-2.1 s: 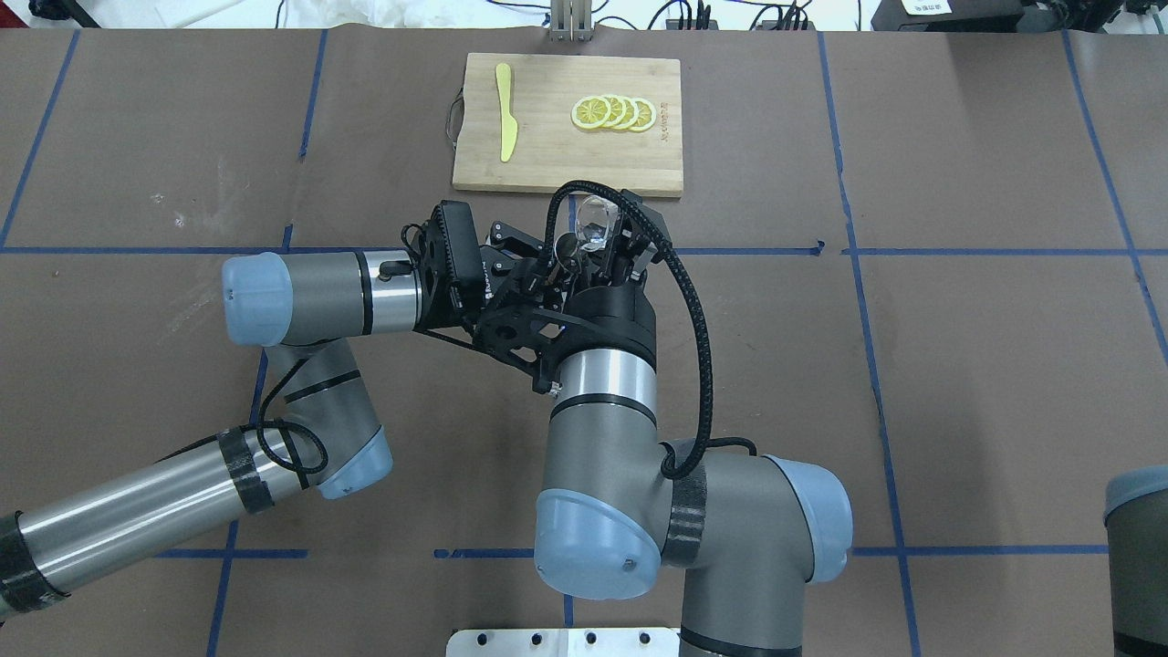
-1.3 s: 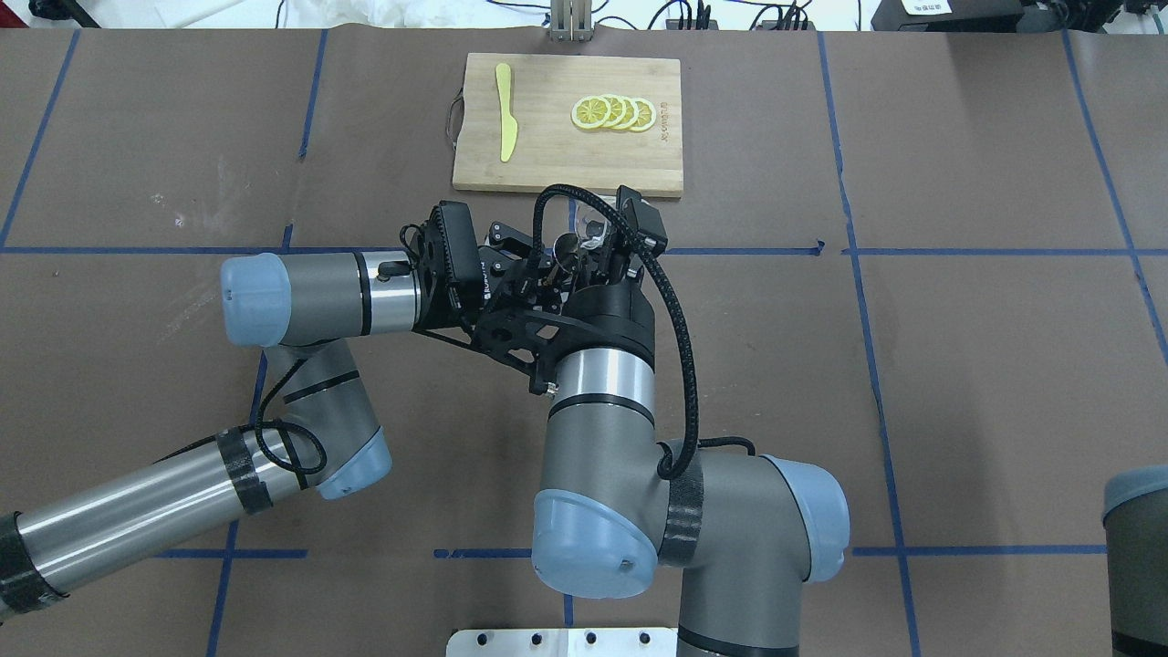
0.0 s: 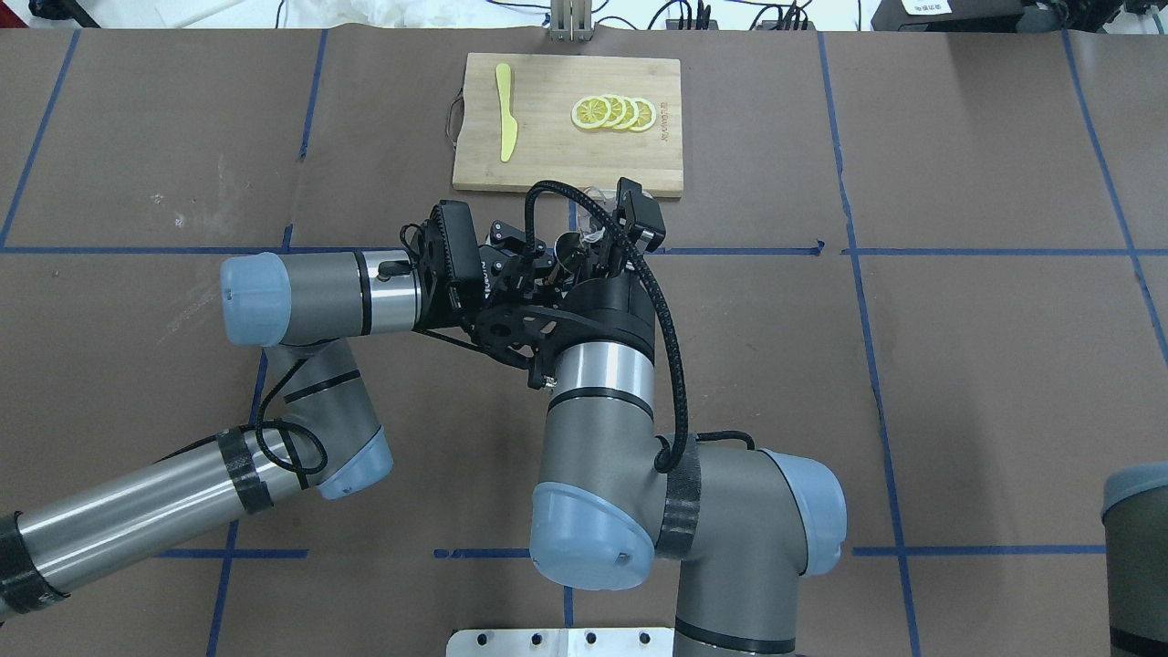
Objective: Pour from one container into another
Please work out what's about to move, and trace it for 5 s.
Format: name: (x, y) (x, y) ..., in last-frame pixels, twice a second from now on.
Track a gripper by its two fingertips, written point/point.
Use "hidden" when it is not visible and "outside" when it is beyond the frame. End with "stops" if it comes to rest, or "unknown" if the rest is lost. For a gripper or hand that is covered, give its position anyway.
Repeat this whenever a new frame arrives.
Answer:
small clear glass beaker: (593, 215) (589, 209) (589, 207) (591, 202) (593, 194) (596, 186) (619, 187) (653, 194) (687, 201) (751, 229) (826, 266)
robot's right gripper: (603, 211)/(624, 177) (598, 209)/(618, 175) (597, 208)/(618, 174) (597, 203)/(619, 168) (600, 192)/(626, 156) (602, 184)/(632, 145) (608, 187)/(647, 151) (615, 182)/(661, 152) (657, 202)/(706, 184) (724, 230)/(771, 221) (789, 262)/(831, 257)

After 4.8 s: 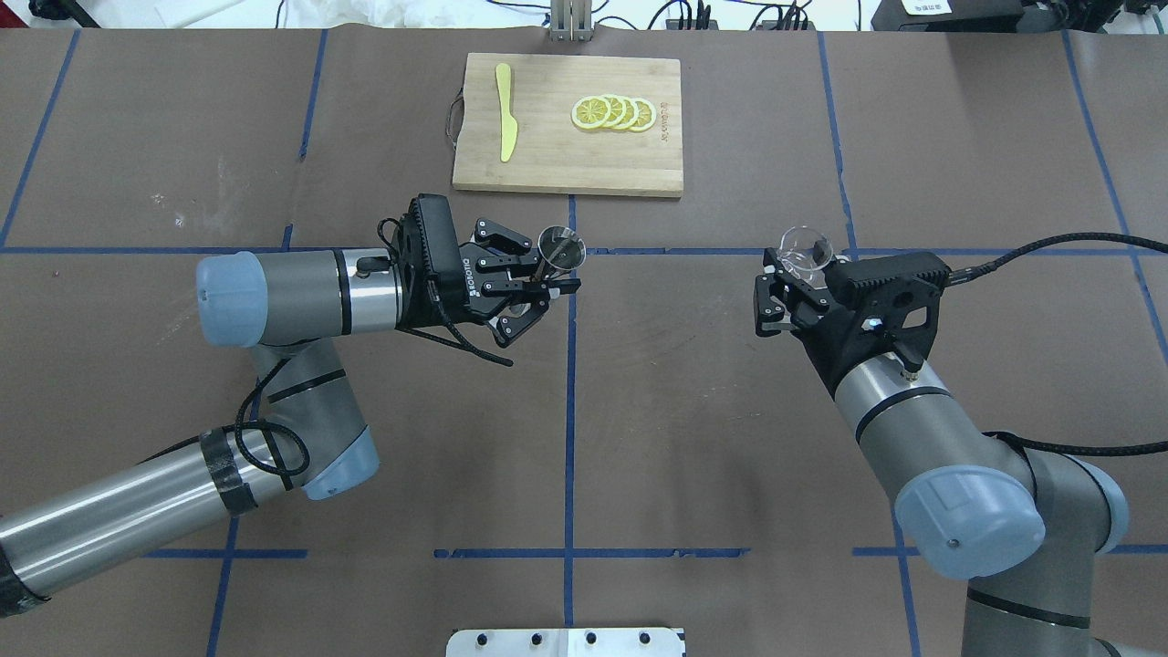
steel jigger: (560, 257) (560, 257) (559, 257) (552, 257) (532, 247) (423, 226) (323, 208) (154, 183) (41, 184) (50, 244) (84, 291)
small clear glass beaker: (801, 252) (861, 287) (888, 308) (889, 302) (880, 289) stops
robot's left gripper: (576, 271)/(580, 286) (576, 271)/(580, 286) (575, 271)/(580, 286) (566, 272)/(571, 287) (553, 265)/(558, 280) (451, 233)/(457, 246) (315, 204)/(324, 214) (154, 164)/(168, 170) (56, 164)/(73, 167) (73, 230)/(91, 232) (118, 283)/(134, 285)
robot's right gripper: (767, 249)/(811, 242) (834, 276)/(875, 272) (868, 293)/(907, 290) (861, 288)/(901, 284) (852, 276)/(893, 270) stops

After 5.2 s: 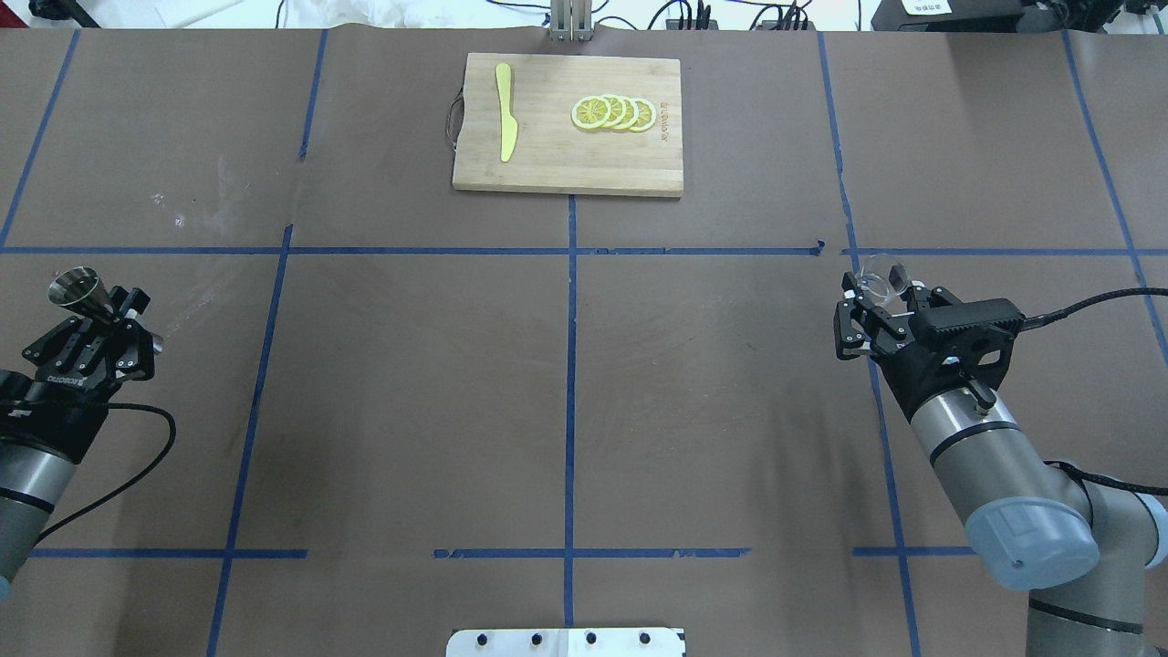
steel jigger: (99, 307) (113, 312) (128, 318) (147, 329) (182, 345) (195, 353) (200, 356) (202, 357) (196, 355) (177, 351) (180, 354)
robot's left gripper: (128, 293)/(143, 295) (151, 298)/(165, 298) (151, 296)/(167, 297) (172, 312)/(187, 313) (204, 331)/(219, 333) (211, 337)/(226, 340) (218, 342)/(233, 344) (220, 343)/(234, 346) (209, 338)/(224, 340) (192, 330)/(207, 331) (192, 331)/(211, 333)

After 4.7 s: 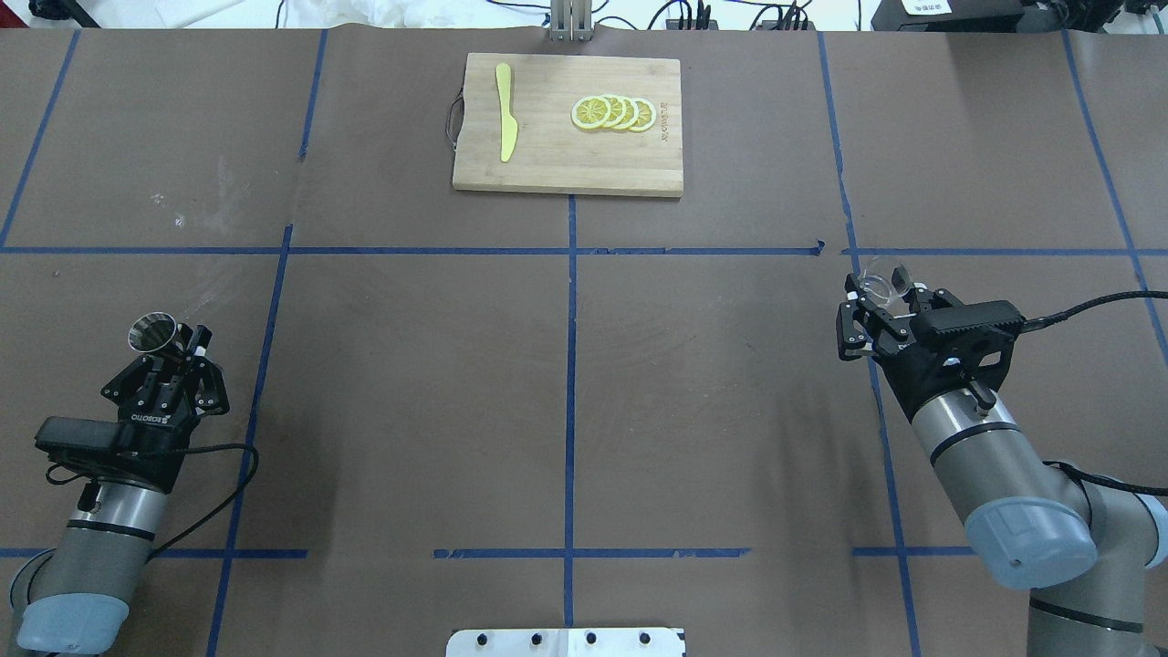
steel jigger: (175, 350) (182, 355) (187, 358) (192, 360) (195, 361) (195, 363) (200, 366) stops
robot's left gripper: (191, 330)/(206, 331) (191, 332)/(212, 334) (191, 332)/(214, 335) (194, 332)/(217, 335) (196, 332)/(223, 335) (195, 333)/(223, 336) (196, 334)/(228, 338) (192, 335)/(231, 340) (178, 336)/(236, 343) (160, 328)/(234, 337) (124, 310)/(203, 323)

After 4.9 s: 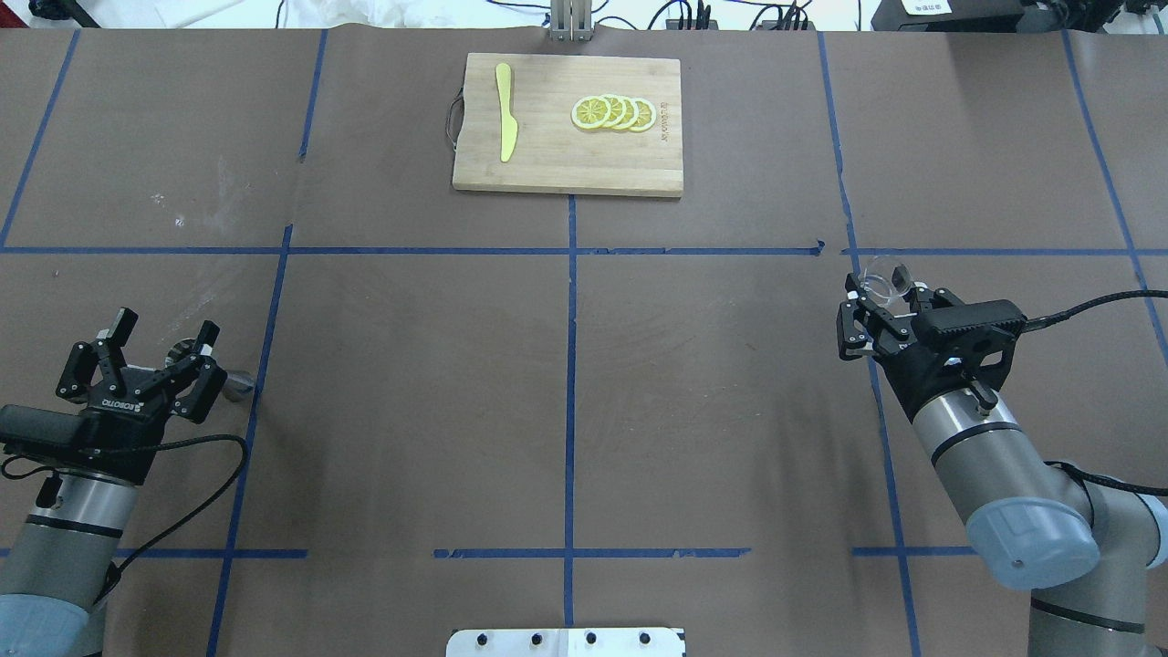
small clear glass beaker: (878, 285) (878, 285) (878, 285) (878, 285) (878, 286) (878, 287) (878, 296) (885, 308) (891, 336) (894, 358) (896, 369)
robot's left gripper: (130, 312)/(208, 325) (60, 275)/(140, 303) outside/(65, 254) outside outside outside outside stops
robot's right gripper: (850, 274)/(892, 268) (851, 273)/(892, 268) (850, 274)/(891, 269) (850, 275)/(891, 270) (850, 276)/(891, 270) (849, 276)/(891, 270) (848, 285)/(889, 278) (859, 294)/(898, 290) (865, 319)/(903, 318) (869, 347)/(906, 346) (874, 354)/(910, 352)

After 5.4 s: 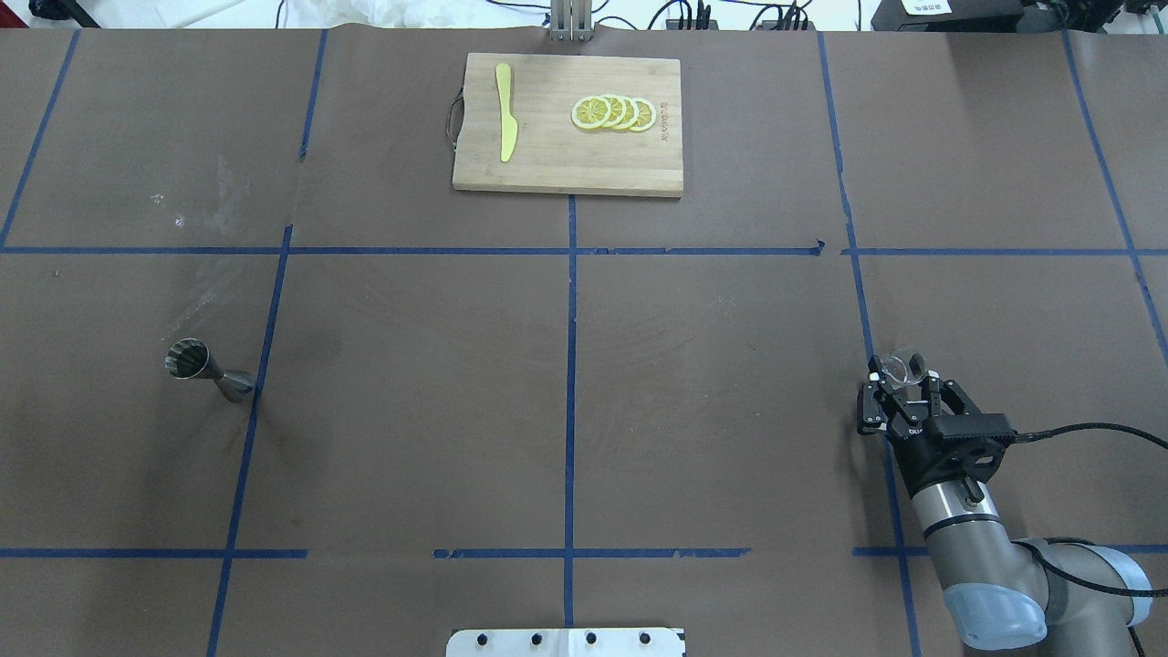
robot's right gripper: (872, 355)/(909, 354) (870, 357)/(906, 356) (867, 358)/(906, 356) (854, 364)/(919, 362) (854, 362)/(922, 359) (850, 347)/(922, 341) (862, 305)/(937, 295) (935, 237)/(1008, 221) (1069, 219)/(1140, 193) outside outside

